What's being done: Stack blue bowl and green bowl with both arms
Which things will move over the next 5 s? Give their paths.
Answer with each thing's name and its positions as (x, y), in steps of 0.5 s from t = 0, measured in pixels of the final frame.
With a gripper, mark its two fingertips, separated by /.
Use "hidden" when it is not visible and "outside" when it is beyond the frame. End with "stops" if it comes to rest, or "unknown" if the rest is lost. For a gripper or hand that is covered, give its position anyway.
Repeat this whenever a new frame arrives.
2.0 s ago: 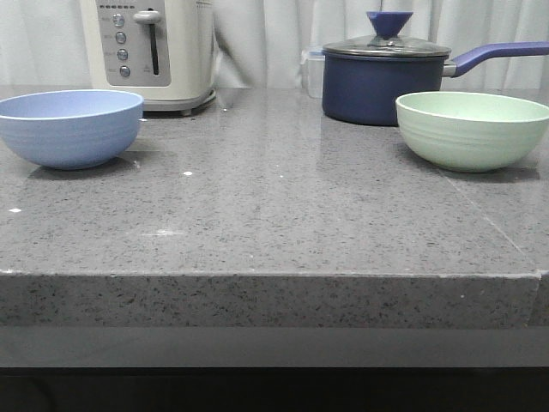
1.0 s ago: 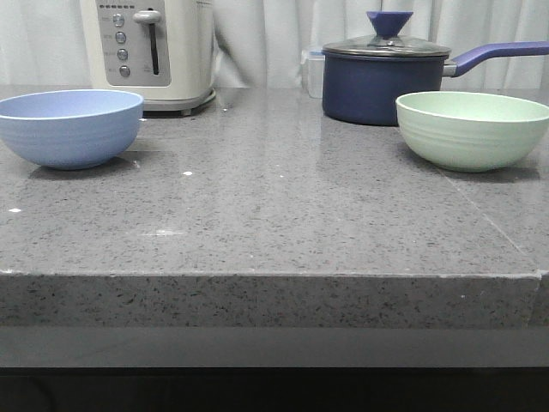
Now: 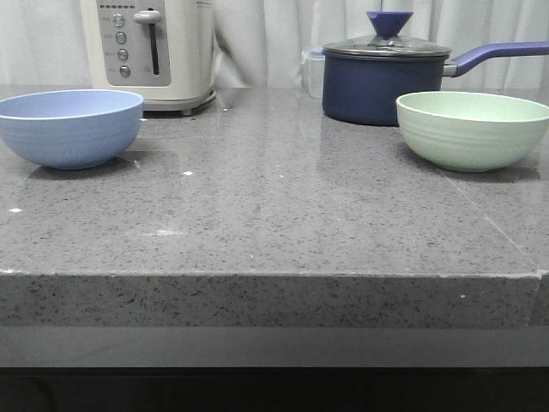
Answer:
green bowl: (474, 130) (474, 130) (474, 130) (474, 130) (474, 130) (474, 130) (474, 128) (451, 109) (357, 71) (302, 110) (280, 128)
right gripper: outside outside outside outside outside (503, 117)/(547, 115) (513, 120)/(545, 120) (500, 103)/(516, 104) (406, 57)/(421, 59) (351, 98)/(364, 98) (324, 114)/(346, 115)

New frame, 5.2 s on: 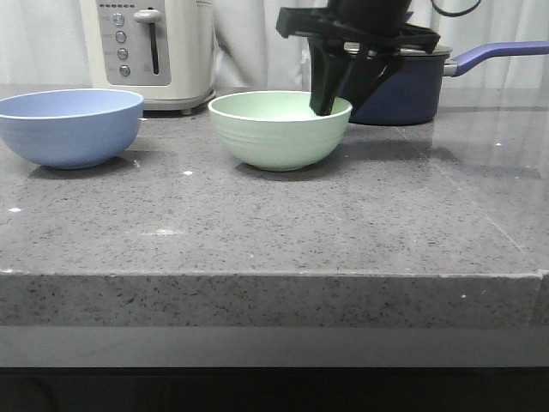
blue bowl: (69, 128) (69, 128) (69, 128) (69, 128) (69, 128) (69, 128) (69, 128) (69, 128) (69, 128) (75, 118) (146, 75)
left gripper: outside outside outside outside outside outside outside (29, 113)/(0, 116) (35, 118)/(7, 123) (36, 108)/(15, 111) (105, 63)/(86, 66)
right gripper: (321, 114)/(348, 116) (370, 28)/(387, 36) (398, 102)/(410, 109) (372, 137)/(386, 147) (357, 146)/(371, 157) stops

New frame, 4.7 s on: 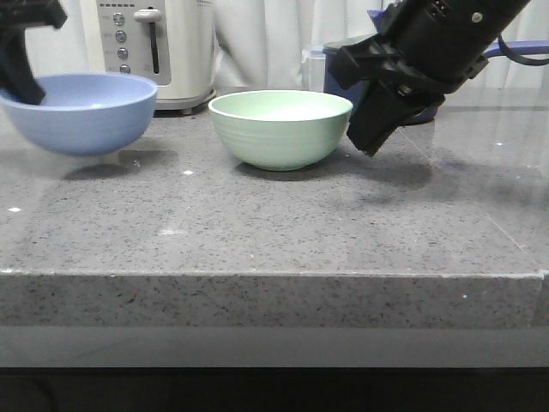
blue bowl: (78, 113) (196, 48) (274, 64) (278, 74) (279, 98) stops
left gripper: (37, 103)/(19, 106) (154, 34)/(134, 37) (230, 50)/(210, 52) (236, 62)/(215, 63) (241, 63)/(213, 63) (250, 39)/(202, 44) outside outside outside outside outside
right gripper: (357, 146)/(371, 156) (357, 146)/(371, 156) (357, 146)/(371, 156) (357, 146)/(371, 156) (357, 146)/(371, 156) (357, 146)/(371, 156) (357, 146)/(371, 156) (357, 146)/(371, 156) (357, 146)/(371, 156) (358, 145)/(372, 155) (439, 64)/(453, 73)

